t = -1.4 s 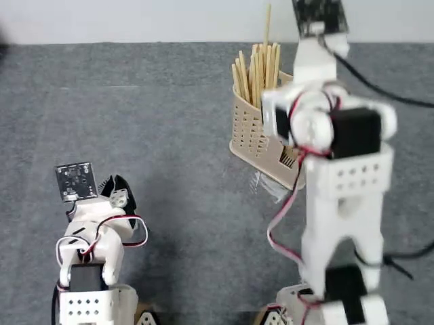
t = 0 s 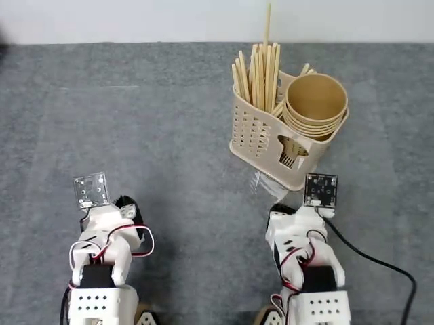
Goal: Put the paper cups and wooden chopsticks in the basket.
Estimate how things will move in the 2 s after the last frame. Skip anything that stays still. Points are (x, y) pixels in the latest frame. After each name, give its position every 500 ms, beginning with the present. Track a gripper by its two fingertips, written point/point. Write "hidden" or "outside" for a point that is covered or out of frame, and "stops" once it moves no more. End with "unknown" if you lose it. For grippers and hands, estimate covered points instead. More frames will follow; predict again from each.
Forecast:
left gripper: (120, 197)/(124, 196) (117, 194)/(122, 193) (122, 201)/(126, 200) (126, 213)/(131, 212) (127, 223)/(132, 222)
right gripper: (281, 205)/(276, 204) (280, 203)/(276, 203) (280, 215)/(275, 215) (281, 228)/(275, 229) (282, 236)/(276, 236)

